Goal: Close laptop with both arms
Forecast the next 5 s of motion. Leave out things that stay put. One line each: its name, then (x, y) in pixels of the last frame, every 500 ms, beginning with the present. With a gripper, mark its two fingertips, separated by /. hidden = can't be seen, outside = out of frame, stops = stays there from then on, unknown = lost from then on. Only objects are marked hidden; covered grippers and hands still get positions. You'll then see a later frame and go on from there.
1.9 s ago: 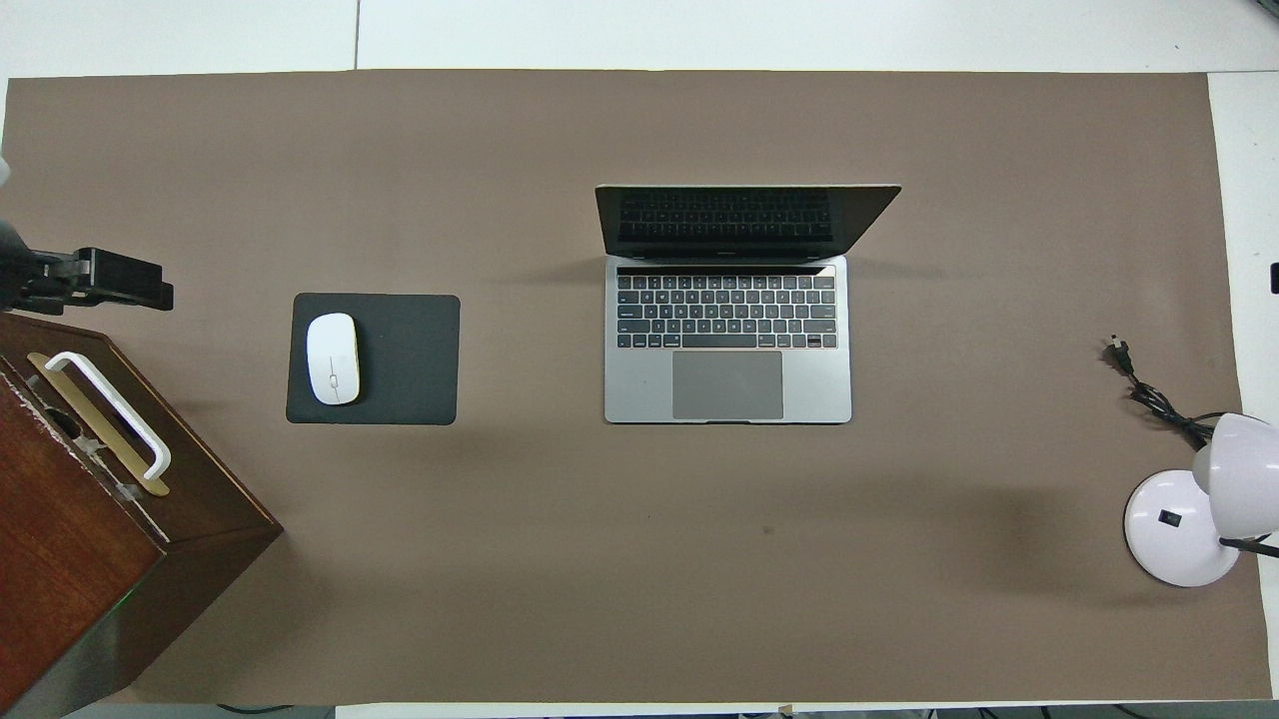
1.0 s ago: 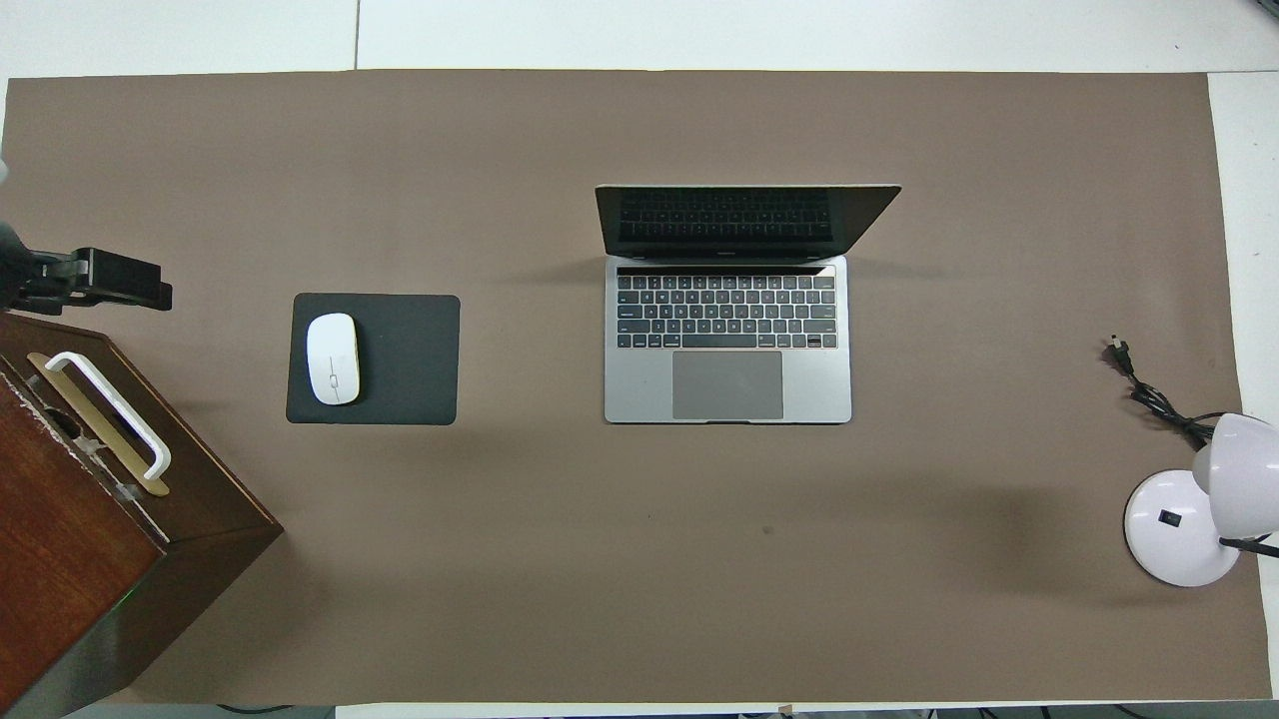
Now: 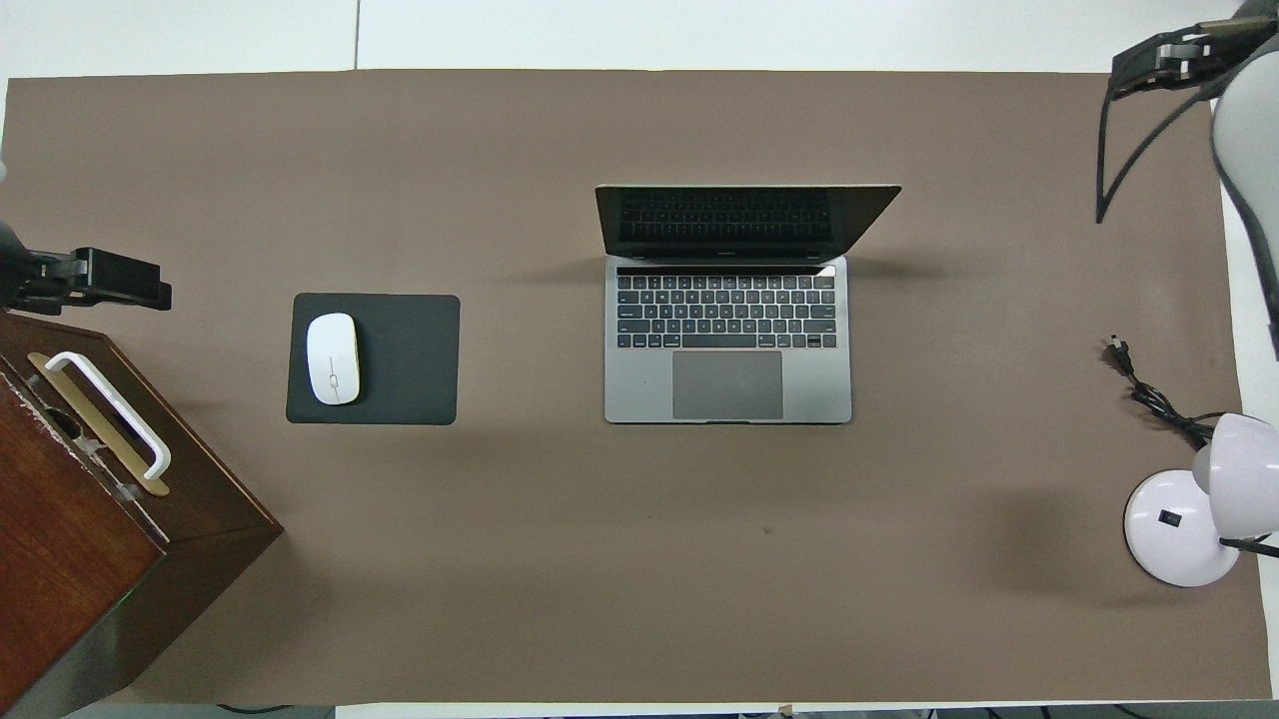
robot's left gripper: (158, 295)/(53, 302) (157, 295)/(52, 301) (157, 295)/(51, 301) (158, 294)/(53, 302) (172, 295)/(138, 300) (191, 283)/(190, 283) (321, 249)/(320, 249) (460, 281)/(459, 281) (561, 317)/(560, 317) (605, 326)/(604, 325) (630, 352)/(630, 352)
robot's right gripper: (1210, 85)/(1119, 87) (1096, 71)/(1070, 71) (993, 62)/(992, 62) (889, 93)/(888, 92) (850, 103)/(849, 103) (821, 103)/(821, 103) (800, 118)/(800, 118) (804, 121)/(804, 120) (808, 120)/(807, 120) stops

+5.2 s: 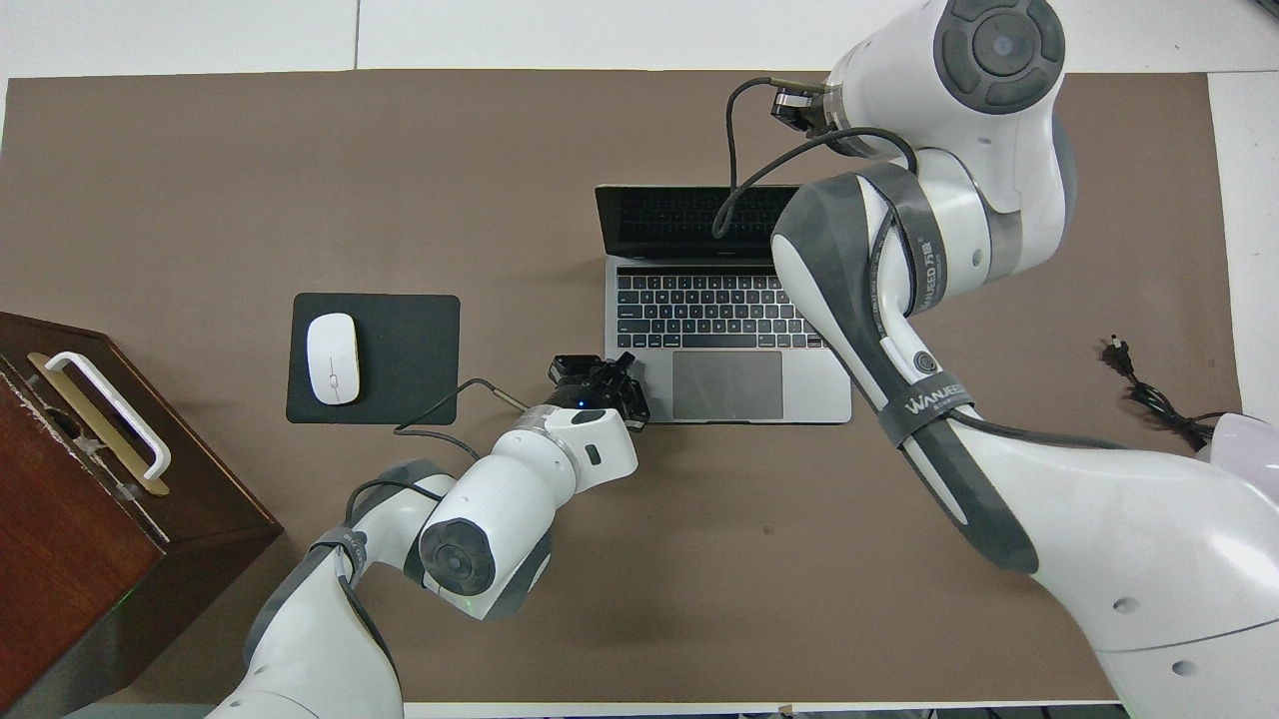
silver laptop: (733, 302) (733, 302) (733, 302) (733, 302) (733, 302) (733, 302) (733, 302) (733, 309) (733, 330) stops
robot's left gripper: (621, 367)/(620, 366) (619, 372)/(618, 371) (616, 380)/(615, 380) (617, 386)/(616, 386) stops
robot's right gripper: (823, 129)/(822, 128) (828, 134)/(828, 134) (837, 138)/(837, 138) (837, 139)/(836, 139) (837, 139)/(836, 139) (839, 138)/(838, 138) (843, 137)/(842, 137) (825, 193)/(824, 193) (797, 271)/(796, 271) (801, 294)/(801, 294) (798, 306)/(798, 306)

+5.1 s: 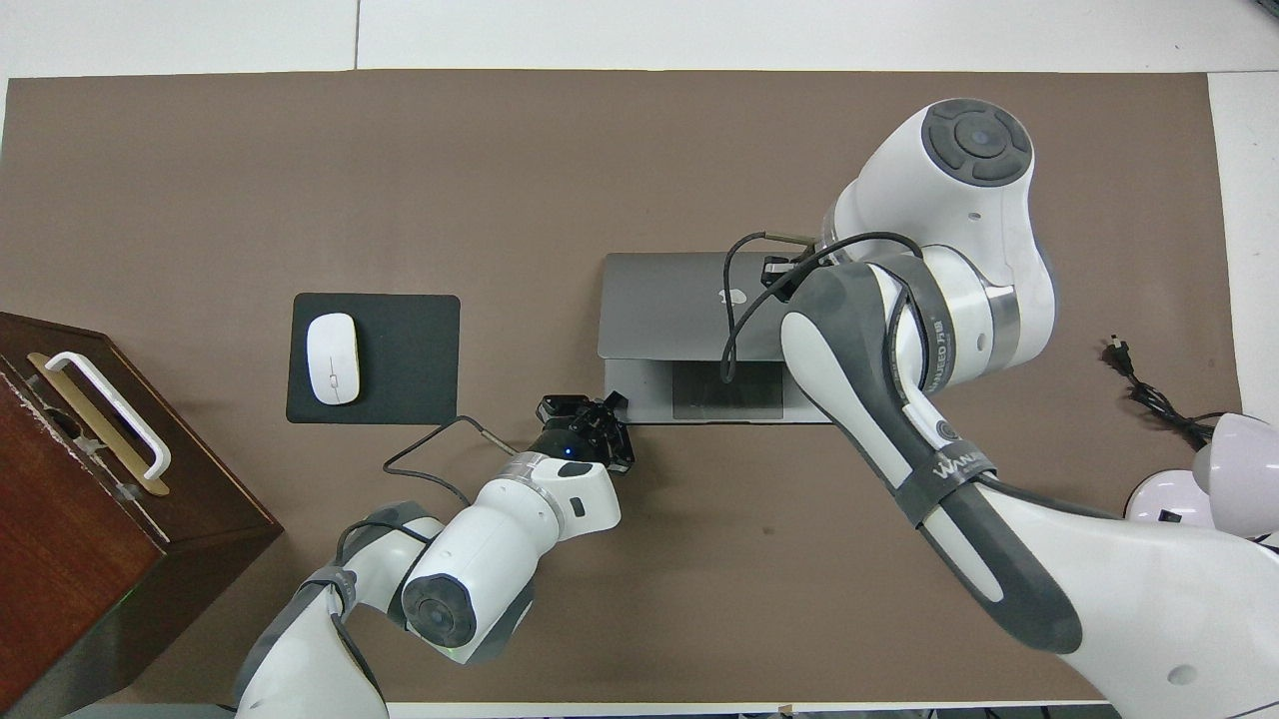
robot's left gripper: (617, 393)/(617, 393) (617, 393)/(617, 393) (617, 393)/(617, 393) (617, 393)/(617, 393) (617, 393)/(617, 393) (617, 393)/(617, 393) (618, 393)/(617, 393) (611, 397)/(610, 397) (573, 424)/(572, 424) (514, 410)/(513, 410) (463, 397)/(462, 396)
robot's right gripper: (797, 307)/(796, 307) (791, 310)/(791, 309) (786, 314)/(786, 313) (785, 310)/(784, 310) (828, 249)/(827, 249) (886, 221)/(878, 219) (913, 227)/(850, 213) (919, 229)/(849, 217) (920, 233)/(850, 221) (927, 244)/(858, 234) (933, 244)/(864, 235)

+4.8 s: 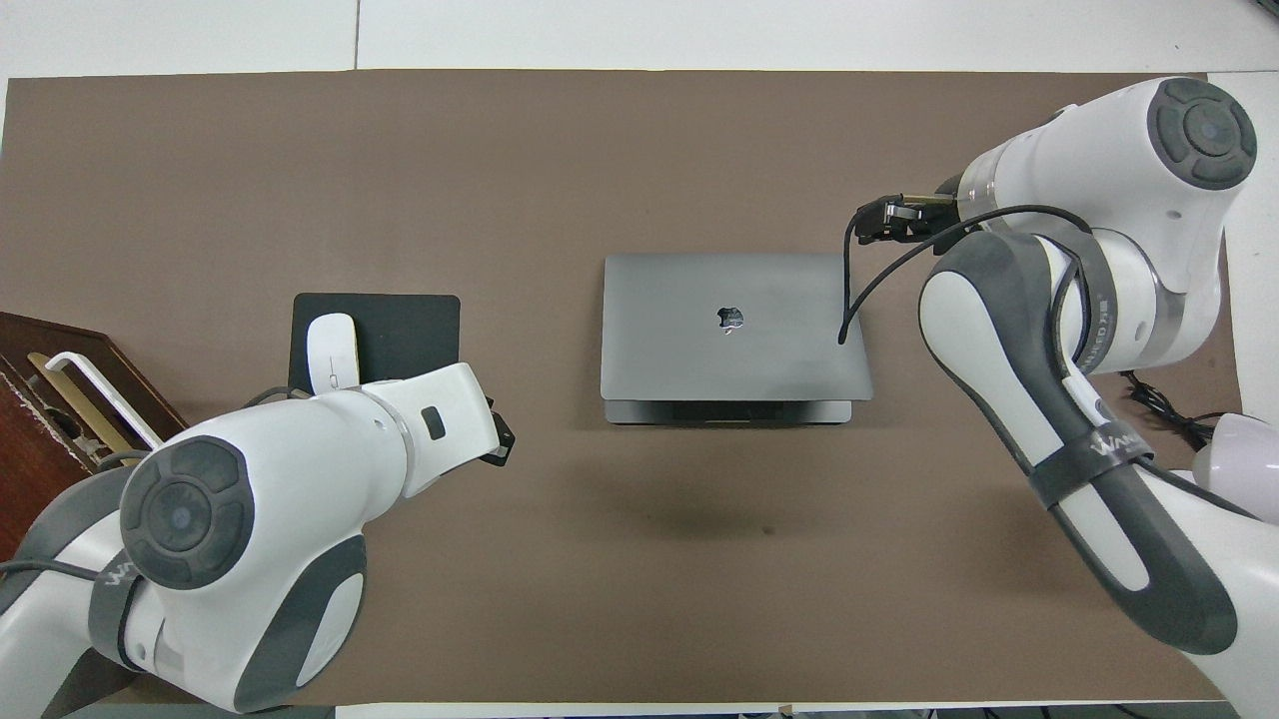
robot's left gripper: (484, 402)/(484, 401) (424, 385)/(423, 385) (353, 372)/(352, 372) (247, 363)/(246, 363) (160, 359)/(159, 359) (95, 365)/(94, 364) (82, 365)/(81, 365) (85, 368)/(67, 362) (118, 379)/(4, 354) stops
robot's right gripper: (932, 244)/(864, 234) (934, 247)/(864, 237) (931, 258)/(863, 249) (929, 270)/(862, 261) (936, 273)/(870, 264) (935, 273)/(870, 265) (936, 273)/(870, 265) (936, 271)/(871, 263) (941, 268)/(875, 259) (940, 263)/(874, 255) (956, 245)/(888, 236)

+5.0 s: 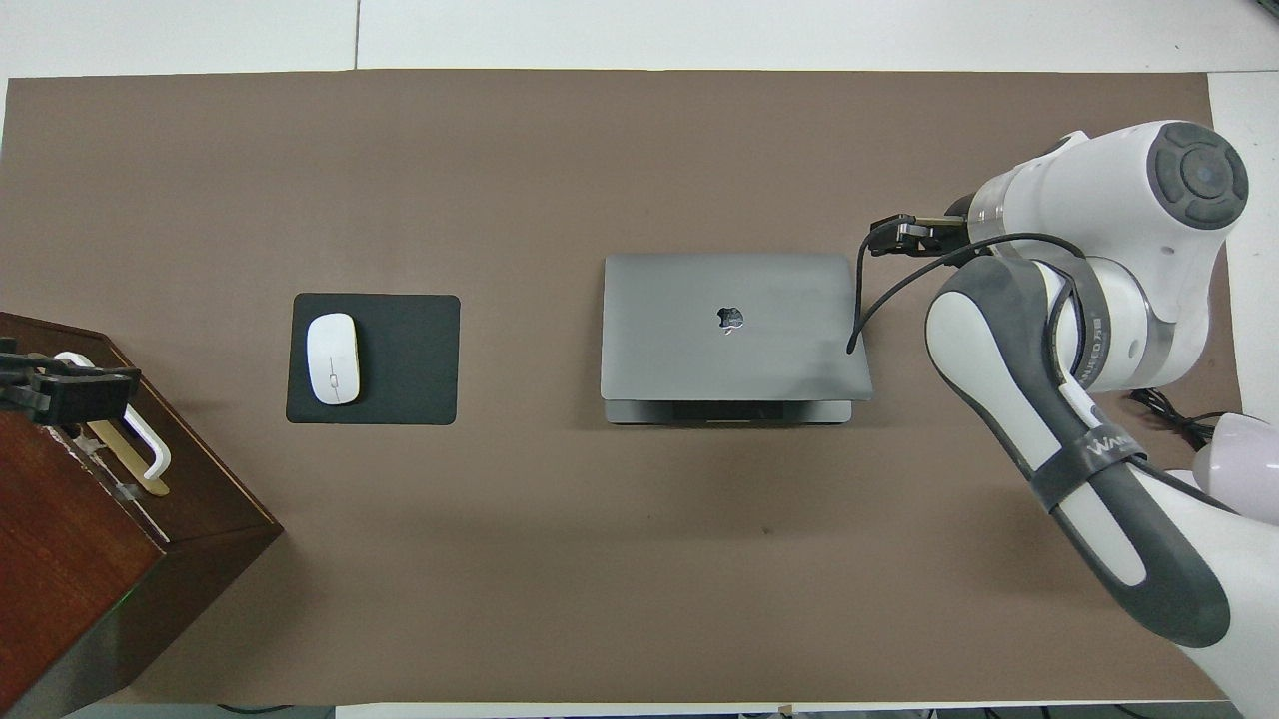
robot's right gripper: (955, 246)/(887, 236) (1023, 226)/(951, 218) (1130, 210)/(1044, 206) (1200, 231)/(1105, 229) (1204, 276)/(1109, 274) (1220, 286)/(1124, 282) (1224, 290)/(1128, 281) (1224, 289)/(1127, 280) (1224, 285)/(1128, 277) (1236, 283)/(1130, 274) (1238, 283)/(1132, 274)

